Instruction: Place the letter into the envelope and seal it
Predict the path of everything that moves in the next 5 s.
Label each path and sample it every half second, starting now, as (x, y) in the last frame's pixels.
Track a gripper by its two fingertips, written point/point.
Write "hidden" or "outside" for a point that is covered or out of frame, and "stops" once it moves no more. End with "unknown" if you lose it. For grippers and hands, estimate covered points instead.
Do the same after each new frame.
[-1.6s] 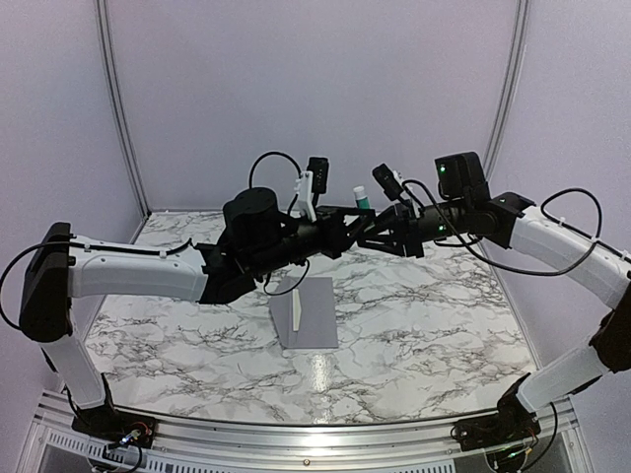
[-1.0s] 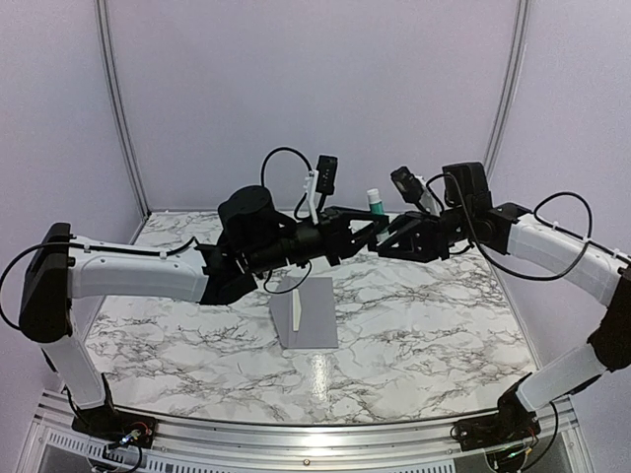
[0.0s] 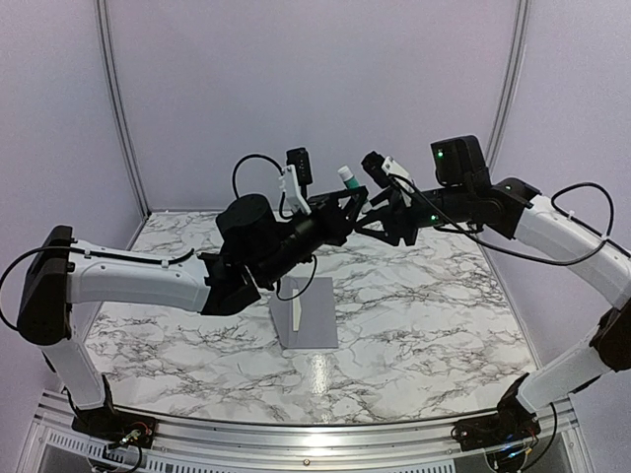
green and white glue stick: (355, 189) (354, 192) (355, 194) (366, 191) (356, 201) (347, 195) (344, 193) (347, 194) (355, 197) (338, 255) (329, 275)
robot's left gripper: (359, 193)/(364, 192) (358, 197)/(363, 197) (359, 199)/(363, 198) (369, 196)/(373, 197) (360, 203)/(364, 204) (349, 197)/(353, 197) (349, 196)/(353, 195) (349, 197)/(353, 197) (307, 226)/(329, 230) (288, 228)/(301, 258) (309, 245)/(305, 272)
robot's right gripper: (354, 227)/(362, 212) (353, 229)/(357, 217) (353, 228)/(355, 221) (364, 228)/(362, 226) (371, 228)/(370, 218) (355, 230)/(362, 212) (346, 226)/(351, 212) (346, 223)/(348, 216) (357, 222)/(358, 219) (342, 277)/(342, 275) (337, 299)/(336, 298)

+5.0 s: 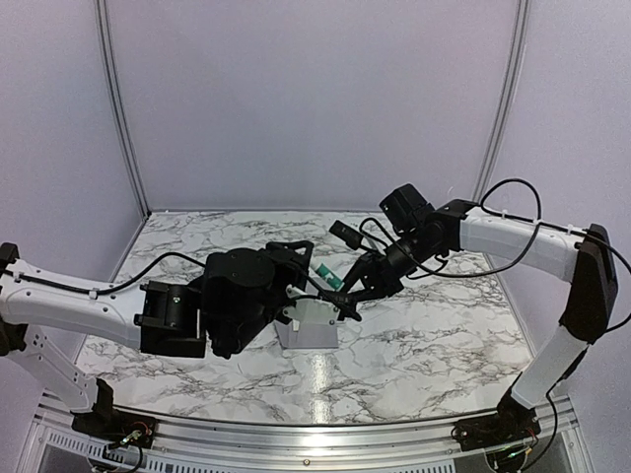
green and white glue stick: (328, 276) (330, 280) (331, 285) (332, 284) (335, 283) (341, 285) (346, 287) (346, 289) (345, 289) (347, 286) (350, 281)
robot's left gripper: (310, 245)/(305, 271) (324, 263)/(315, 281) (323, 268)/(318, 278) (319, 271)/(317, 278) (328, 286)/(331, 294) (335, 297)/(339, 303) (337, 297)/(342, 302) (338, 299)/(342, 304) (338, 299)/(342, 304) (329, 291)/(341, 306) (258, 266)/(275, 265)
robot's right gripper: (337, 301)/(336, 299) (339, 305)/(338, 304) (340, 307)/(339, 306) (350, 294)/(344, 286) (386, 257)/(379, 237) (367, 281)/(357, 260) (355, 294)/(346, 275) (350, 297)/(344, 283) (346, 295)/(343, 287) (343, 294)/(342, 289) (349, 283)/(349, 279)

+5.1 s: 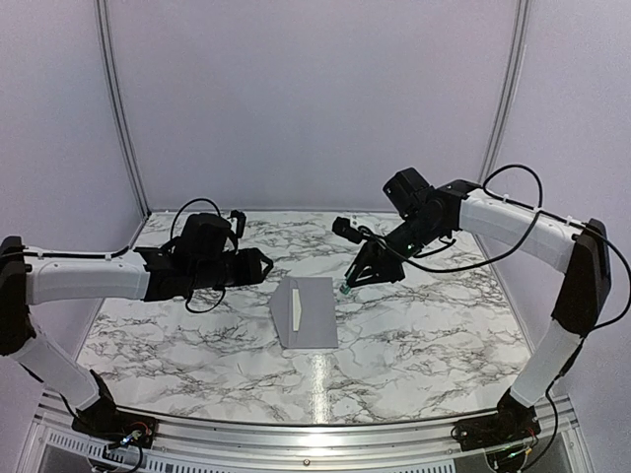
green and white glue stick: (350, 281) (352, 280) (351, 282) (351, 285) (350, 288) (350, 292) (337, 318) (330, 326) (326, 326) stops
grey envelope: (306, 312) (306, 312) (304, 316) (309, 326) (315, 336) (321, 345) stops
cream folded letter: (297, 309) (297, 309) (294, 314) (299, 324) (304, 334) (309, 344) stops
robot's left gripper: (256, 268)/(272, 266) (267, 307)/(278, 302) (276, 309)/(276, 309) (282, 336)/(291, 331) (292, 277)/(297, 275) (317, 308)/(317, 308) (314, 315)/(314, 315) stops
robot's right gripper: (349, 283)/(349, 279) (351, 282)/(351, 278) (350, 284)/(351, 280) (345, 291)/(345, 287) (350, 291)/(351, 286) (349, 295)/(349, 290) (336, 322)/(335, 317) (329, 330)/(328, 326) (326, 330)/(325, 326) (325, 332)/(325, 328) (324, 335)/(323, 331)

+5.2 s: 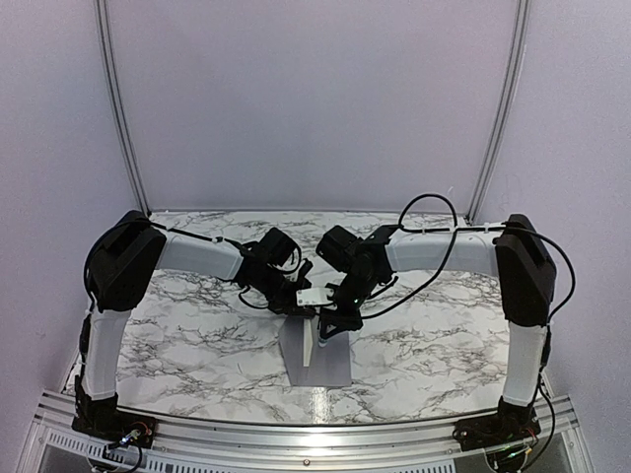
robot's right gripper: (323, 337)/(322, 332) (323, 333)/(323, 328) (324, 328)/(324, 324) (323, 327)/(323, 323) (323, 337)/(322, 333) (323, 337)/(323, 333) (326, 325)/(326, 321) (325, 331)/(325, 327) (325, 336)/(325, 331) (330, 325)/(330, 320) (328, 321)/(328, 317)

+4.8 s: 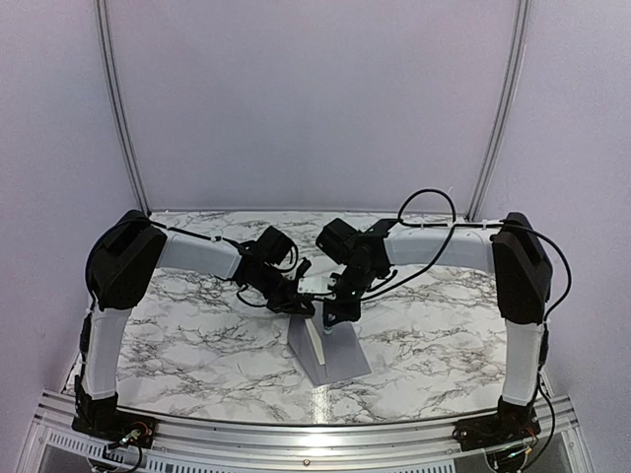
green and white glue stick: (328, 319) (328, 325) (328, 331) (328, 331) (328, 322) (343, 289) (362, 249) (381, 213) (385, 209) (384, 210) (372, 223)
robot's left gripper: (312, 313)/(312, 313) (312, 313)/(312, 313) (313, 313)/(313, 313) (313, 314)/(313, 314) (313, 314)/(313, 314) (313, 313)/(313, 313) (318, 243)/(328, 241) (344, 214)/(357, 216) (367, 223)/(374, 225) (375, 223)/(377, 223) (360, 234)/(362, 234)
robot's right gripper: (328, 322)/(328, 318) (327, 325)/(327, 321) (326, 338)/(326, 333) (328, 335)/(328, 330) (327, 325)/(328, 320) (328, 306)/(329, 301) (372, 248)/(373, 244) (386, 212)/(385, 209) (385, 211)/(383, 209) (385, 212)/(383, 210) (394, 200)/(393, 186)

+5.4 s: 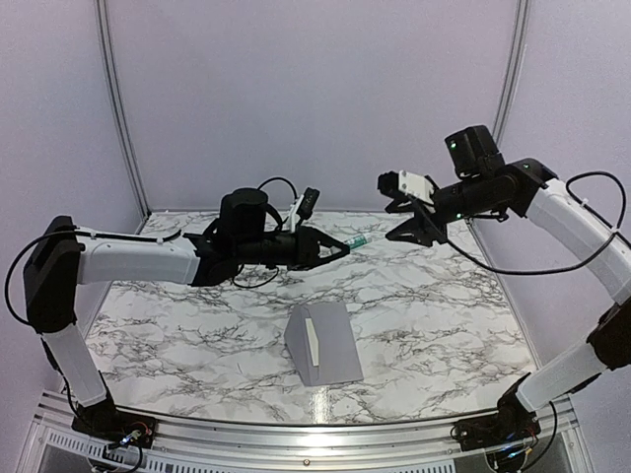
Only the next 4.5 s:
green and white glue stick: (355, 242) (347, 257) (347, 259) (351, 253) (355, 240) (355, 223) (355, 215) (345, 222) (279, 256) (251, 310)
robot's left gripper: (344, 252)/(347, 251) (338, 264)/(342, 262) (339, 270)/(343, 268) (338, 269)/(345, 266) (315, 224)/(329, 227) (336, 216)/(352, 222) (356, 213)/(364, 217) (356, 217)/(360, 218) (275, 234)/(280, 233) (250, 312)/(256, 311)
robot's right gripper: (388, 236)/(389, 212) (370, 273)/(366, 246) (365, 274)/(363, 251) (362, 269)/(362, 262) (365, 245)/(366, 241) (358, 242)/(357, 240) (357, 243)/(356, 241) (359, 248)/(355, 242) (360, 293)/(361, 290) (348, 336)/(348, 335)

